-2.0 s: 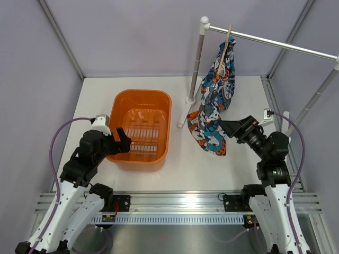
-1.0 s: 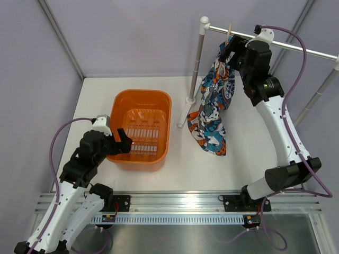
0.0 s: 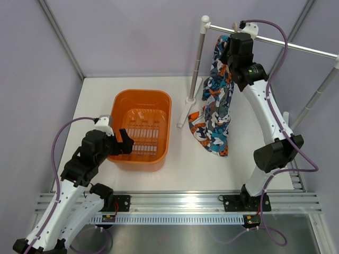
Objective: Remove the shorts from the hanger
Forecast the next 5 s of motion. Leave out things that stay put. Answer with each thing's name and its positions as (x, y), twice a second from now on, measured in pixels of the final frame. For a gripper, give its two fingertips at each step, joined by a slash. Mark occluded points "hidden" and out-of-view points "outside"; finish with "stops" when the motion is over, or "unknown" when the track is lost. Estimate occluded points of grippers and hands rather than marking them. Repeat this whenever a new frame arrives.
colorful patterned shorts: (216, 104) (214, 103) (222, 101) (222, 142) (218, 156) (218, 156) (218, 157) (218, 154) (222, 156) (224, 159) (226, 164)
beige clothes hanger: (225, 63) (225, 63) (240, 61) (234, 108) (226, 125) (226, 125) (227, 125) (227, 124) (231, 126) (231, 125) (229, 116)
robot's left gripper: (115, 141)/(133, 141) (115, 141)/(133, 141) (115, 141)/(133, 141) (135, 129)/(153, 134) (184, 109)/(205, 115) (194, 107)/(213, 112) (196, 110)/(210, 113) (201, 97)/(201, 97) (200, 99)/(200, 99) (198, 107)/(198, 107) (213, 130)/(213, 130)
robot's right gripper: (224, 52)/(228, 53) (229, 54)/(229, 54) (241, 52)/(241, 52) (232, 102)/(233, 102) (221, 120)/(221, 120) (220, 118)/(221, 118) (221, 117)/(222, 117) (221, 117)/(222, 117) (228, 118)/(228, 118) (230, 115)/(230, 115) (230, 104)/(230, 104)

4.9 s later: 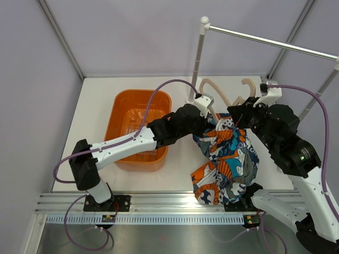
colorful patterned shorts: (226, 160) (228, 182) (192, 136) (162, 121) (135, 118) (143, 125) (150, 130) stops
beige clothes hanger: (231, 119) (221, 107) (225, 104) (228, 104) (231, 105) (231, 109) (233, 113) (230, 114) (225, 91) (226, 68) (225, 64)
robot's left gripper: (208, 125)/(208, 125) (222, 183)/(222, 183) (185, 99)/(185, 99) (86, 34)/(86, 34) (104, 35)/(104, 35) (144, 81)/(144, 81) (135, 125)/(138, 123) (126, 112)/(140, 102) (124, 105)/(141, 102) (117, 119)/(135, 121) (117, 125)/(135, 127)
robot's right gripper: (230, 107)/(231, 107) (223, 91)/(223, 91) (228, 84)/(228, 84) (232, 87)/(233, 88) (234, 89)/(234, 89) (234, 94)/(234, 94) (236, 96)/(236, 96) (232, 97)/(232, 97) (223, 77)/(224, 77) (229, 51)/(230, 51) (228, 50)/(228, 50)

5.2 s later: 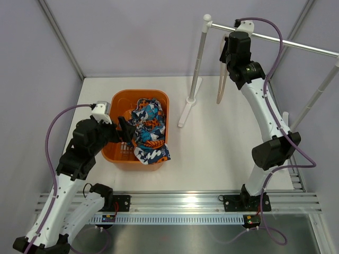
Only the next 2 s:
robot's right gripper: (228, 52)/(228, 52) (222, 56)/(232, 59) (226, 57)/(243, 61) (238, 85)/(259, 91) (249, 106)/(269, 110)

